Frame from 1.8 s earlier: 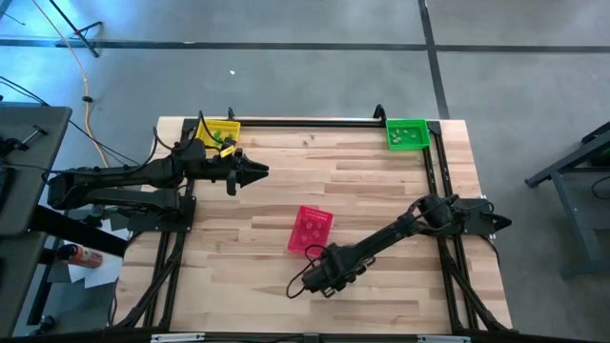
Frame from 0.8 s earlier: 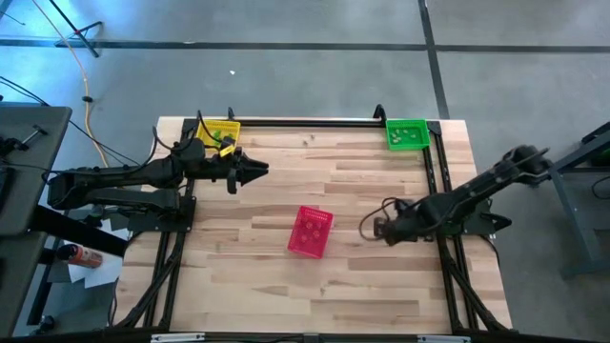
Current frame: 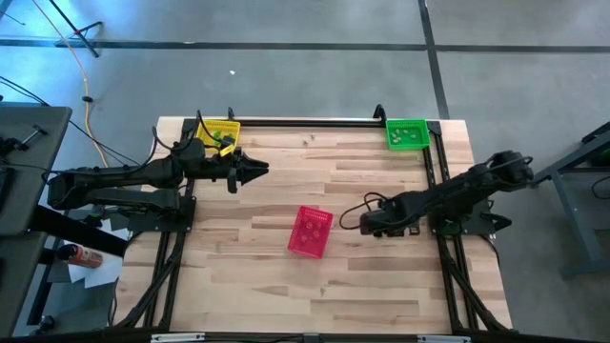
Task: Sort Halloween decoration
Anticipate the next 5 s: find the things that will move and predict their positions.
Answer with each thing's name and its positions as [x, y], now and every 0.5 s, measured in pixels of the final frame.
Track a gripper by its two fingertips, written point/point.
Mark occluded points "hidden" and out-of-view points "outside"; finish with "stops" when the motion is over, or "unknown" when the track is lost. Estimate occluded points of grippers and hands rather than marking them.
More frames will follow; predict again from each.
small grey skull decoration: [372, 237] [372, 237] [372, 237] [372, 237] hidden hidden hidden hidden hidden [335, 141] [323, 133]
robot's left gripper: [269, 166]/[269, 171] [269, 166]/[269, 171] [269, 167]/[269, 171] [269, 167]/[269, 171] [269, 167]/[269, 171] [269, 167]/[269, 171] [269, 167]/[269, 171] [269, 167]/[269, 171] [267, 148]/[269, 151] [285, 139]/[285, 147] [295, 129]/[296, 137]
robot's right gripper: [378, 233]/[385, 234] [377, 234]/[384, 233] [374, 236]/[382, 234] [374, 237]/[382, 235] [376, 236]/[379, 236] [377, 236]/[378, 236] [377, 230]/[377, 230] [355, 212]/[355, 212] [335, 173]/[335, 173] [335, 139]/[335, 138] [316, 140]/[316, 140]

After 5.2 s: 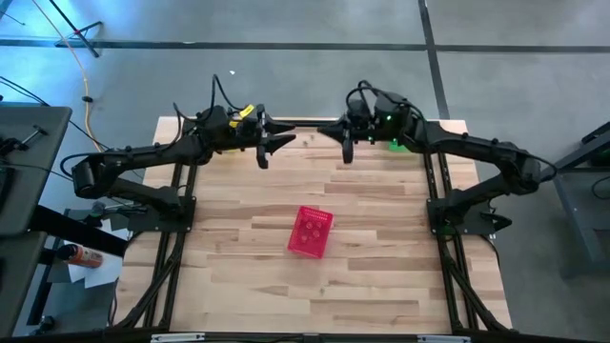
small grey skull decoration: [318, 131] [339, 151] [339, 151] [339, 151] [339, 151] [339, 151] [339, 151] [339, 151] [339, 151] [334, 135] [328, 113]
robot's left gripper: [295, 128]/[296, 136] [292, 119]/[293, 127] [289, 113]/[291, 120] [289, 114]/[291, 121] [290, 117]/[291, 123] stops
robot's right gripper: [317, 131]/[317, 130] [323, 112]/[323, 112] [332, 124]/[334, 122] [336, 143]/[346, 137] [334, 149]/[343, 143] [335, 151]/[345, 146] [336, 151]/[344, 147] [339, 149]/[341, 148] [339, 149]/[341, 148] [332, 136]/[334, 135] [325, 110]/[326, 109]

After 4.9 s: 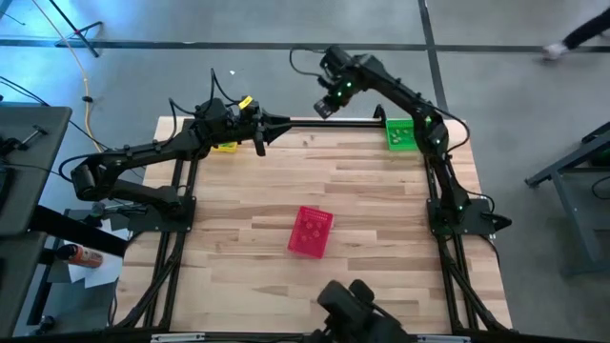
small grey skull decoration: [330, 114] [323, 110] [322, 120] [350, 122] [384, 125] [406, 132] stops
robot's right gripper: [328, 111]/[329, 110] [323, 110]/[324, 109] [321, 126]/[321, 124] [335, 112]/[336, 110] [397, 114]/[399, 113] [402, 130]/[404, 130] [402, 136]/[404, 136] [402, 135]/[404, 135] [400, 134]/[405, 135] [393, 115]/[401, 116] [356, 81]/[360, 78]

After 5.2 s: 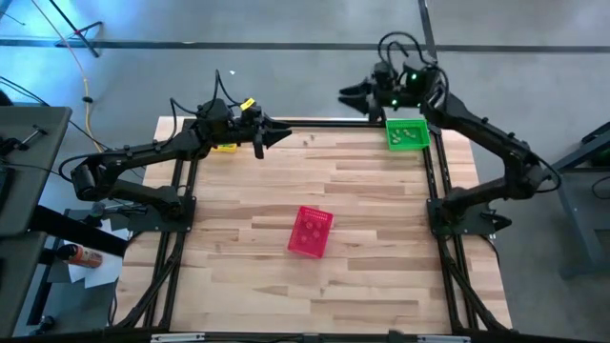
robot's left gripper: [291, 126]/[292, 131] [291, 126]/[292, 131] [292, 138]/[292, 143] [301, 175]/[300, 181] [292, 194]/[289, 199] [255, 182]/[249, 190] [256, 185]/[250, 192] stops
robot's right gripper: [340, 97]/[341, 91] [325, 114]/[326, 106] [320, 131]/[321, 126] [330, 246]/[327, 236] [332, 301]/[330, 289] [319, 293]/[326, 286] [321, 292]/[329, 286] [319, 290]/[327, 285] [318, 287]/[326, 282] stops

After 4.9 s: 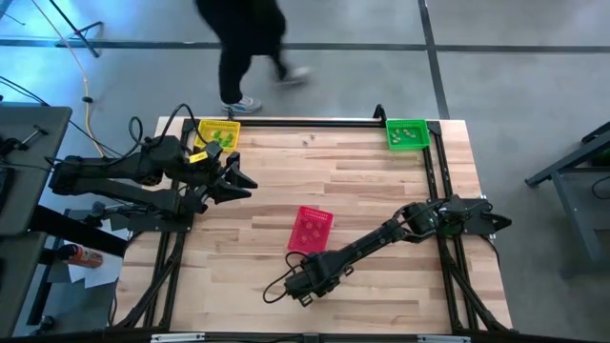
small grey skull decoration: hidden hidden hidden hidden [305, 165] [302, 145] [334, 139] [377, 137] [394, 133] [405, 134] [406, 135]
robot's left gripper: [257, 187]/[252, 194] [257, 186]/[252, 193] [257, 186]/[252, 193] [259, 179]/[255, 186] [267, 149]/[267, 156] [279, 141]/[280, 152] [275, 123]/[278, 132] [276, 115]/[280, 122] [277, 114]/[281, 121] [281, 122]/[283, 129] [281, 122]/[283, 129]
robot's right gripper: [322, 284]/[324, 283] [324, 283]/[325, 281] [325, 270]/[326, 268] [311, 222]/[312, 219] [306, 168]/[306, 166] [298, 147]/[298, 145] [337, 134]/[337, 132] [378, 138]/[379, 136] [399, 121]/[401, 121] [403, 138]/[405, 138] [403, 137]/[407, 137]

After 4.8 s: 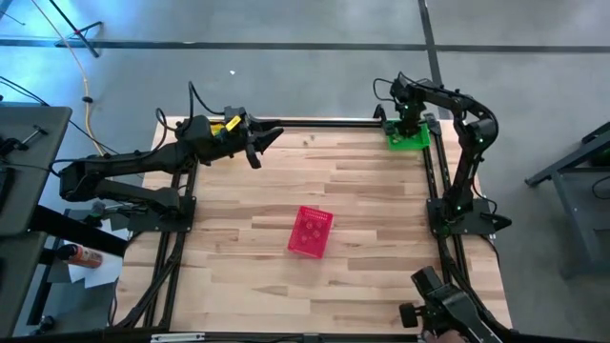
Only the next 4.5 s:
robot's left gripper: [281, 122]/[283, 129] [281, 122]/[283, 129] [281, 123]/[284, 130] [284, 119]/[285, 127] [292, 124]/[294, 132] [299, 126]/[302, 133] [303, 135]/[303, 142] [307, 138]/[306, 145] [307, 142]/[306, 147] [305, 145]/[305, 146]
robot's right gripper: [405, 139]/[407, 138] [400, 136]/[408, 135] [376, 89]/[380, 87] [343, 128]/[342, 117] [336, 134]/[336, 123] [327, 130]/[328, 122] [317, 137]/[319, 130] [315, 142]/[317, 136] stops

